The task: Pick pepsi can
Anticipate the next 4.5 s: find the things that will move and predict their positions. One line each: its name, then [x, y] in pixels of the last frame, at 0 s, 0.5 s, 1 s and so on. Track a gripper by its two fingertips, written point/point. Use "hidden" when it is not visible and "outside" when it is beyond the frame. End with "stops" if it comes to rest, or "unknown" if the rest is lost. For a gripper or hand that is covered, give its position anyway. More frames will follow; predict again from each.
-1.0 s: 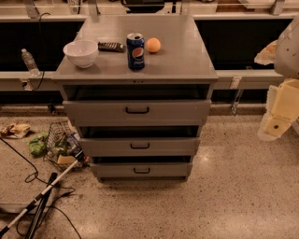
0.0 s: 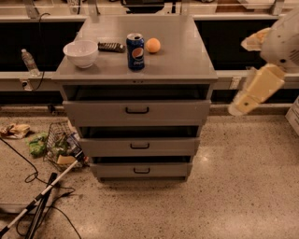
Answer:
blue Pepsi can: [136, 51] [136, 51] [136, 51] [136, 51] [136, 51] [136, 51] [136, 51] [132, 49] [128, 46] [122, 33]
robot gripper with yellow fingers: [233, 111]/[242, 44] [193, 82]/[213, 33] [173, 66]/[197, 26] [166, 60]/[191, 23] [158, 58]/[182, 25] [146, 57]/[168, 29] [136, 59]/[156, 32] [125, 53]/[139, 34] [114, 48]/[121, 36] [110, 34]/[116, 22]

